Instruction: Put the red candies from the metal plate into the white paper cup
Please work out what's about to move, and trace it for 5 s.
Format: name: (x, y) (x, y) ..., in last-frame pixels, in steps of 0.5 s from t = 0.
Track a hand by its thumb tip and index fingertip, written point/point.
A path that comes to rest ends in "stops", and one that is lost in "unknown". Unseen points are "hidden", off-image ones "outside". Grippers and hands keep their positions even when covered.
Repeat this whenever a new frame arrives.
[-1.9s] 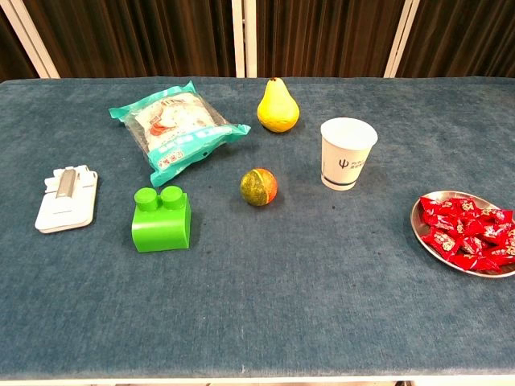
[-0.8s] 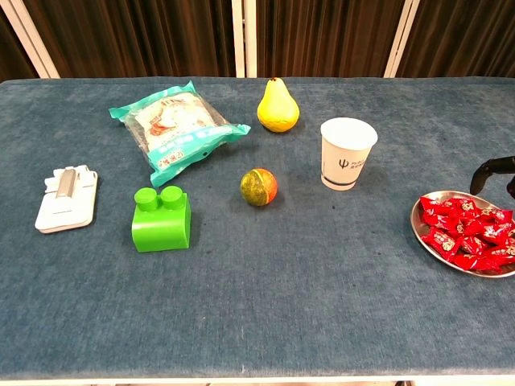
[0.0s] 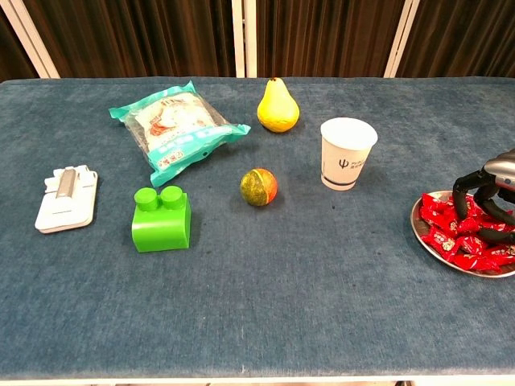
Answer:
red wrapped candy: (469, 226) (444, 132) (367, 105) hidden hidden hidden hidden hidden hidden hidden hidden
red wrapped candy: (447, 224) (447, 225) (447, 225) (447, 225) (447, 225) (450, 224) (447, 221) (448, 205) (410, 109) (355, 111) hidden
red wrapped candy: (441, 242) (442, 242) (442, 242) (442, 242) (441, 243) (436, 240) (434, 240) (433, 234) stops
red wrapped candy: (472, 244) (472, 244) (472, 244) (472, 244) (471, 244) (463, 243) (459, 242) (453, 244) stops
red wrapped candy: (495, 230) (492, 233) (491, 233) (491, 233) (486, 232) (480, 230) (483, 232) stops
robot hand: (479, 233)/(462, 217) (453, 140)/(442, 121) (384, 117)/(370, 98) (422, 146)/(396, 112) (461, 204)/(426, 166) (471, 239)/(437, 209) (457, 234)/(430, 207) (459, 207)/(439, 190) (418, 117)/(403, 97) (362, 113)/(351, 100) (385, 125)/(359, 103)

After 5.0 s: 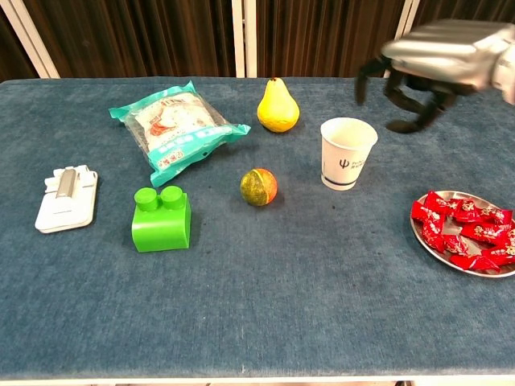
red wrapped candy: (426, 215) (426, 215) (426, 215) (422, 215) (418, 207) (384, 108) hidden hidden hidden hidden hidden
red wrapped candy: (466, 211) (466, 211) (465, 211) (464, 210) (464, 210) (465, 210) (465, 210) (465, 210) (465, 210) (465, 210) (456, 212)
robot hand: (386, 125)/(360, 103) (451, 203)/(427, 184) (445, 224)/(424, 201) (435, 227)/(416, 205) (426, 219)/(415, 197) (386, 123)/(379, 99) (358, 128)/(345, 111) (439, 143)/(423, 122) (483, 196)/(467, 178) (480, 212)/(463, 194) (467, 217)/(447, 200)

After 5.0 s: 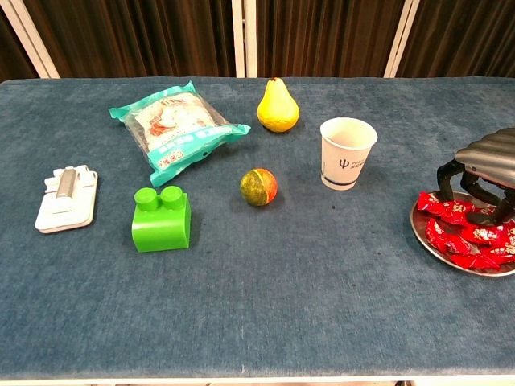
red wrapped candy: (456, 212) (436, 192) (369, 105) hidden hidden hidden hidden hidden hidden hidden hidden
red wrapped candy: (433, 203) (426, 202) (438, 217) (438, 217) (438, 217) (438, 217) (439, 216) (398, 113) (344, 118) (339, 138) (339, 138)
robot hand: (468, 217)/(447, 200) (445, 200)/(432, 182) (376, 115)/(367, 96) (366, 125)/(345, 101) (449, 192)/(429, 172) (457, 220)/(438, 201) (443, 226)/(429, 205) (394, 124)/(388, 100) (344, 126)/(333, 108) (401, 146)/(370, 113) (450, 227)/(418, 199)

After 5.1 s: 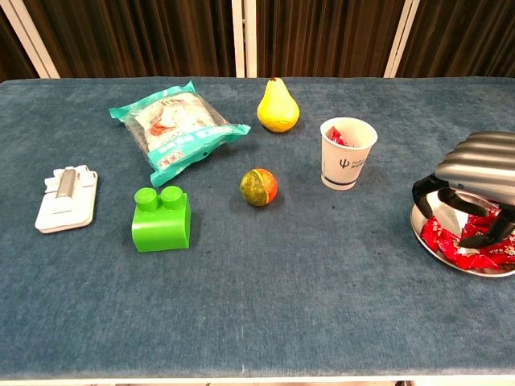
red wrapped candy: (431, 233) (428, 230) (436, 218) (440, 176) (384, 121) (353, 123) (352, 139) stops
red wrapped candy: (449, 244) (445, 240) (452, 230) (453, 189) (392, 134) (358, 118) (352, 126) stops
red wrapped candy: (489, 216) (489, 216) (489, 216) (489, 216) (489, 216) (489, 216) (489, 216) (489, 216) (489, 216) (484, 214) (479, 213)
robot hand: (459, 243)/(428, 216) (451, 244)/(422, 220) (442, 242)/(427, 223) (437, 200)/(430, 184) (380, 148)/(374, 132) (352, 128)/(341, 113) (353, 125)/(335, 109) (443, 134)/(421, 109) (513, 207)/(510, 182) (505, 221)/(478, 198) (489, 226)/(462, 205)

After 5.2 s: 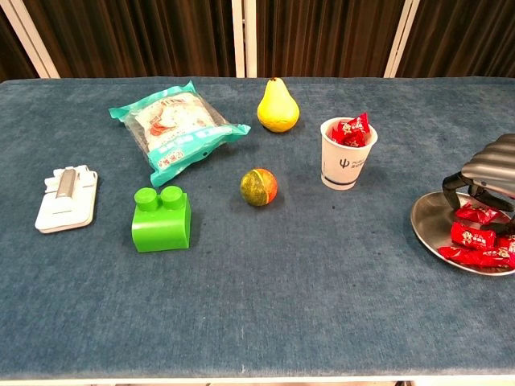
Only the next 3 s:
red wrapped candy: (476, 213) (464, 176) (390, 108) (360, 122) (357, 132) stops
robot hand: (482, 228)/(456, 207) (449, 186)/(446, 175) (376, 119)/(374, 107) (351, 133)/(338, 116) (356, 131)/(328, 99) outside outside

